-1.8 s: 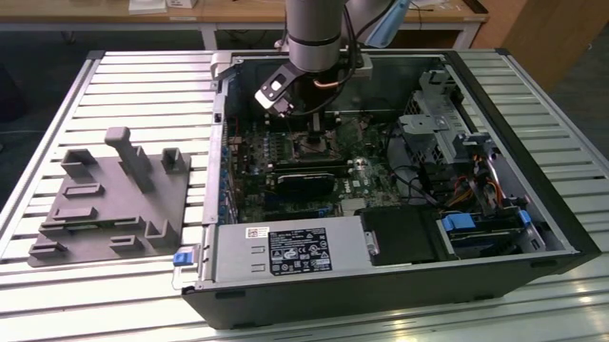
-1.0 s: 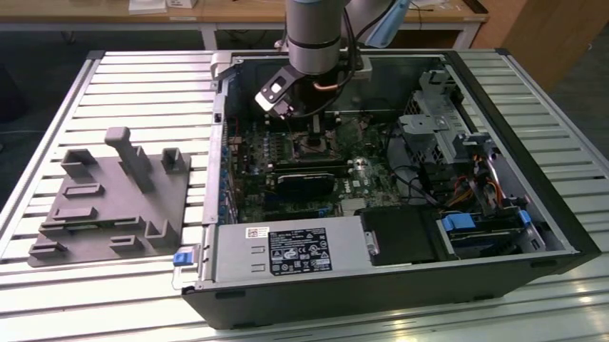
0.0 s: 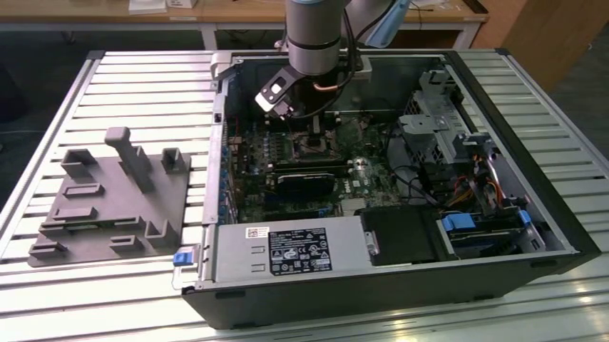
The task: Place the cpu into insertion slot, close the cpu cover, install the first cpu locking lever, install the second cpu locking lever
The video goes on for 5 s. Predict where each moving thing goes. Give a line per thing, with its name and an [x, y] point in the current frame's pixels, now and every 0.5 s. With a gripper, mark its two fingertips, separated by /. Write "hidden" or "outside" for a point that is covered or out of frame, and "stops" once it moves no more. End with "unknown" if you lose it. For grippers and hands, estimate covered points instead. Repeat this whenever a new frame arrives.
gripper: [314, 148]/[314, 148] [314, 149]/[314, 148] [314, 149]/[314, 149] [314, 149]/[314, 149] [314, 148]/[314, 147] [314, 145]/[314, 144] [315, 141]/[315, 141] [315, 136]/[315, 136] [316, 131]/[316, 131] stops

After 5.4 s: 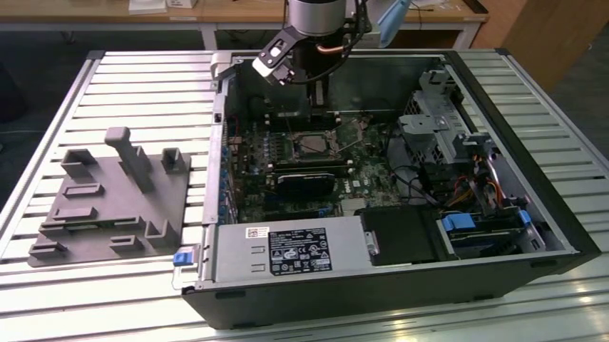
gripper: [316, 128]/[316, 127] [317, 127]/[317, 127] [320, 127]/[320, 127] [324, 126]/[324, 126] [328, 126]/[328, 125] [333, 125]/[333, 124] [338, 124]/[338, 123] [344, 122]/[344, 122] [350, 121]/[350, 121] [356, 121]/[356, 120] [360, 121]/[360, 121]

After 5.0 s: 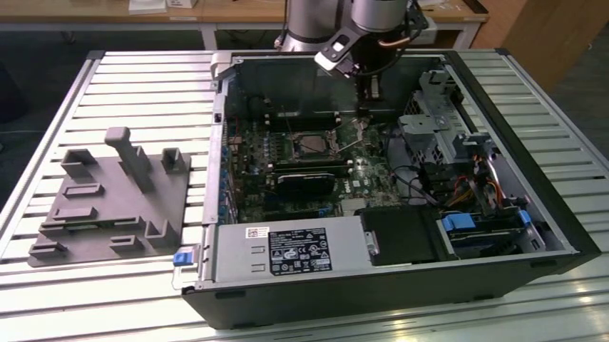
gripper: [360, 121]/[360, 121] [362, 122]/[362, 122] [365, 123]/[365, 123] [367, 124]/[367, 124] [367, 126]/[367, 126] [367, 128]/[367, 128] [367, 130]/[367, 130] stops

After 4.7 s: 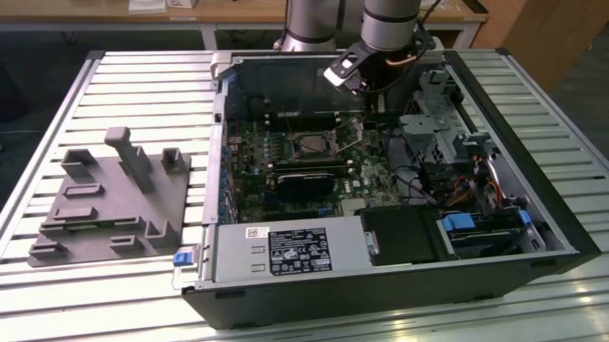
metal CPU socket cover: [346, 136] [344, 135] [343, 134] [341, 133] [339, 133] [336, 133] [333, 132] [330, 133] [327, 133] [324, 134] [321, 135]
gripper: [366, 133]/[366, 133] [363, 133]/[363, 133] [357, 134]/[357, 134] [352, 135]/[352, 134] [352, 135]/[352, 134] [349, 135]/[349, 135] [345, 135]/[345, 135] [341, 136]/[341, 135] [334, 136]/[334, 136] [327, 137]/[327, 136] [323, 137]/[323, 137]

